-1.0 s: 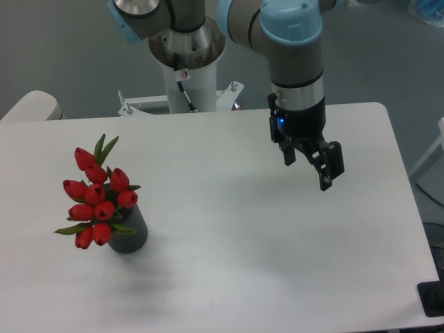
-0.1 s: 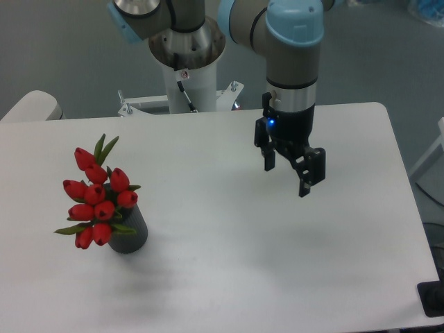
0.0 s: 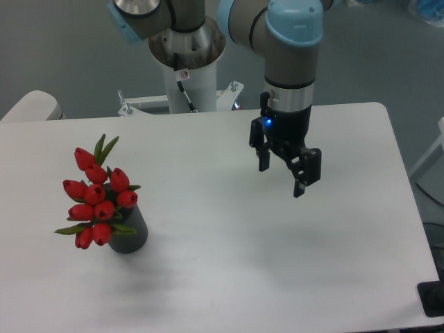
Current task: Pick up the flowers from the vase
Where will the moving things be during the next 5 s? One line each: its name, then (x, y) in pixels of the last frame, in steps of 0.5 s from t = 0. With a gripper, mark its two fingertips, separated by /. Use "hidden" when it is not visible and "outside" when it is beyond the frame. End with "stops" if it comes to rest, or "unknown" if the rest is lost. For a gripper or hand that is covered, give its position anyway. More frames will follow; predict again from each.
gripper: (295, 193)/(263, 169) (268, 192)/(233, 170) (234, 196)/(196, 175) (194, 191)/(159, 164) (154, 194)/(126, 163) (144, 201)/(117, 169) (141, 206)/(113, 174) (132, 205)/(104, 172) (128, 206)/(100, 174) (123, 210)/(94, 178) (119, 212)/(91, 181)

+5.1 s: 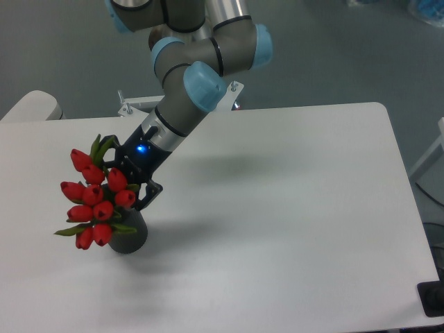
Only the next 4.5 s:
red tulip bouquet: (99, 199) (93, 200) (92, 198) (96, 191) (99, 179) (100, 166) (111, 154) (148, 147) (252, 167) (299, 181)
gripper: (118, 212)/(91, 182) (112, 209)/(98, 194) (109, 207)/(99, 195) (111, 201)/(101, 190) (111, 188)/(101, 177) (110, 177)/(100, 167) (110, 169)/(100, 160) (143, 163)/(132, 154) (239, 183)/(228, 175) (286, 199)/(276, 193)

